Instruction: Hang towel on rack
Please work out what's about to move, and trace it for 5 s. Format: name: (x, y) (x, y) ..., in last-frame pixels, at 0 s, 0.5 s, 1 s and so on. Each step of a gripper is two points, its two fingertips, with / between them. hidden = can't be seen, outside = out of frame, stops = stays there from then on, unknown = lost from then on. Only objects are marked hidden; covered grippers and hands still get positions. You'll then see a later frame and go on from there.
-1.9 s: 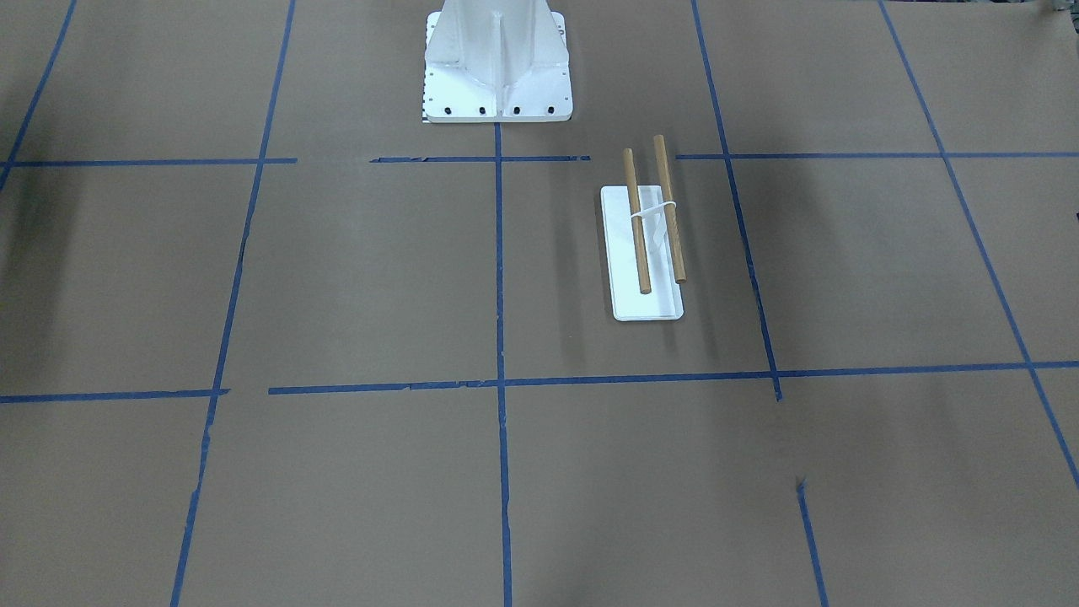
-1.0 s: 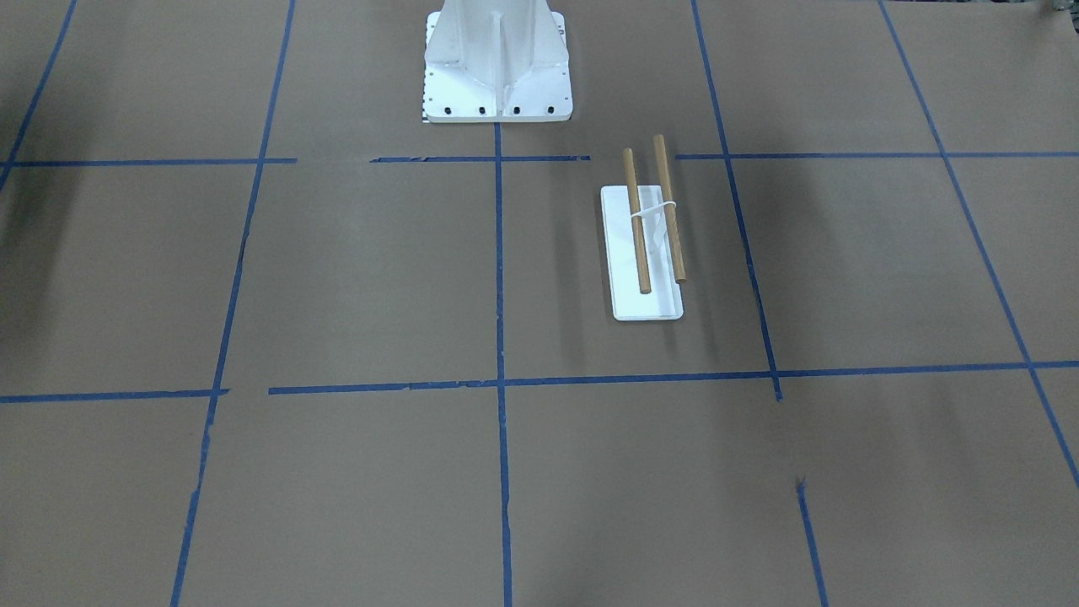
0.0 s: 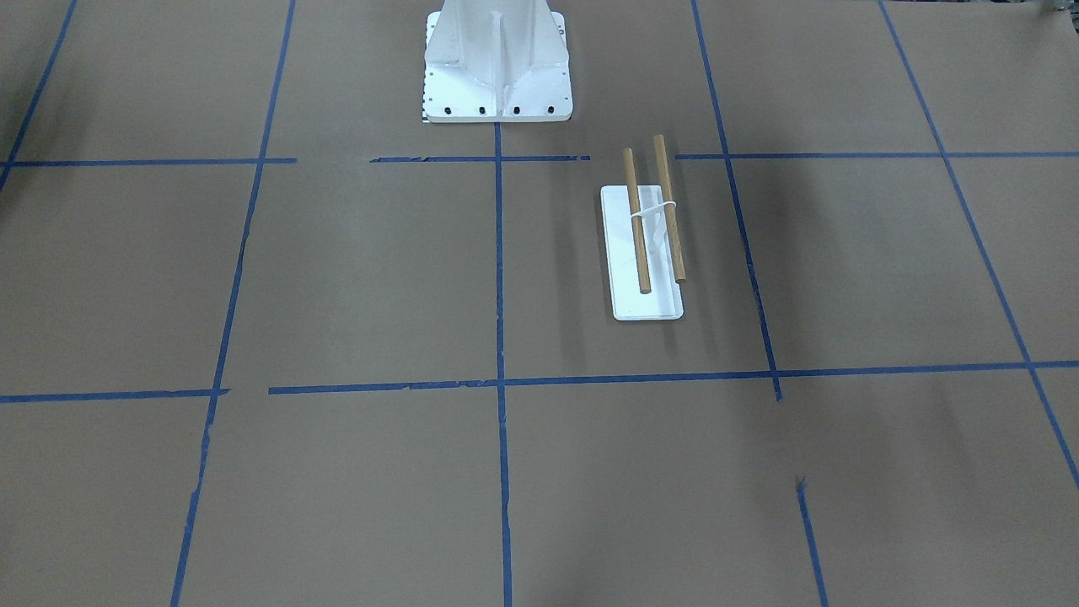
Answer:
purple towel: hidden hidden hidden hidden (62, 243) (284, 200) (432, 167) (489, 147) (504, 141) (511, 138) (517, 142)
robot's left gripper: outside outside outside outside/(1075, 218) outside/(1049, 211) (939, 236)/(904, 228) (801, 234)/(760, 216) (686, 228)/(646, 222) (600, 194)/(562, 202) (564, 186)/(526, 194) (538, 188)/(526, 191)
robot's right gripper: outside outside outside outside outside (247, 144)/(246, 144) (439, 95)/(438, 96) (496, 77)/(495, 77) (510, 72)/(509, 72) (516, 65)/(515, 66) (514, 63)/(513, 64)

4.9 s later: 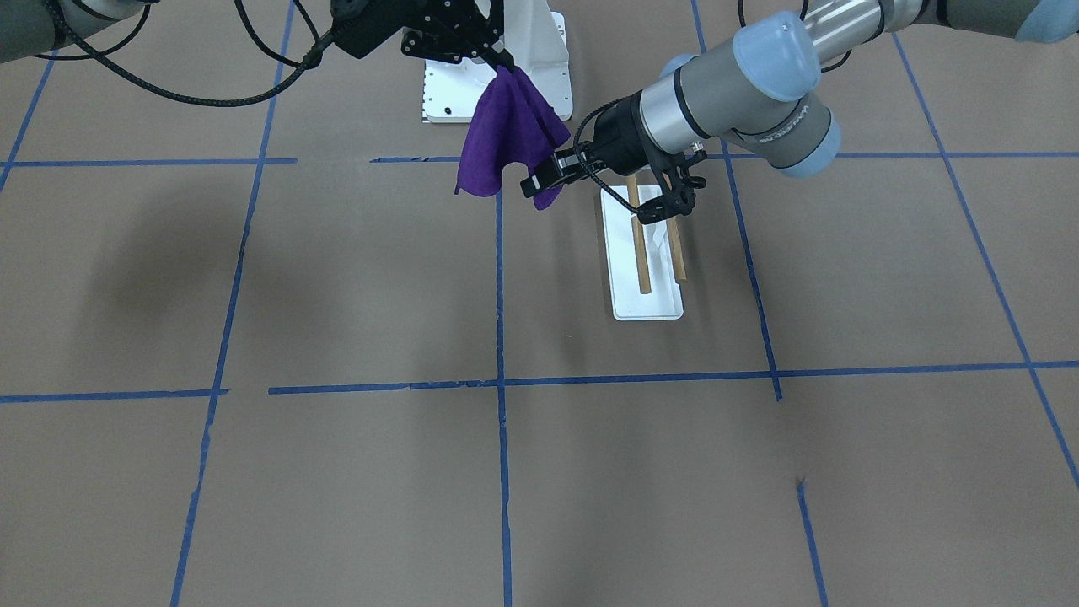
purple towel: (511, 135) (555, 182) (597, 223) (620, 210) (642, 197) (649, 196) (647, 201) stops
robot's left gripper: (544, 187)/(522, 191) (537, 188)/(536, 188) (559, 165)/(558, 165) (633, 164)/(632, 164) (701, 178)/(700, 178) (746, 212)/(734, 210) (825, 229)/(797, 228) (970, 253)/(924, 238) outside/(1062, 222) outside/(1076, 199) outside/(1062, 177)
robot's right gripper: (515, 63)/(514, 64) (510, 65)/(507, 67) (475, 78)/(421, 107) (428, 121)/(365, 145) (417, 133)/(355, 154) (393, 151)/(331, 169) (311, 215)/(247, 221) (123, 265)/(47, 272) outside outside outside

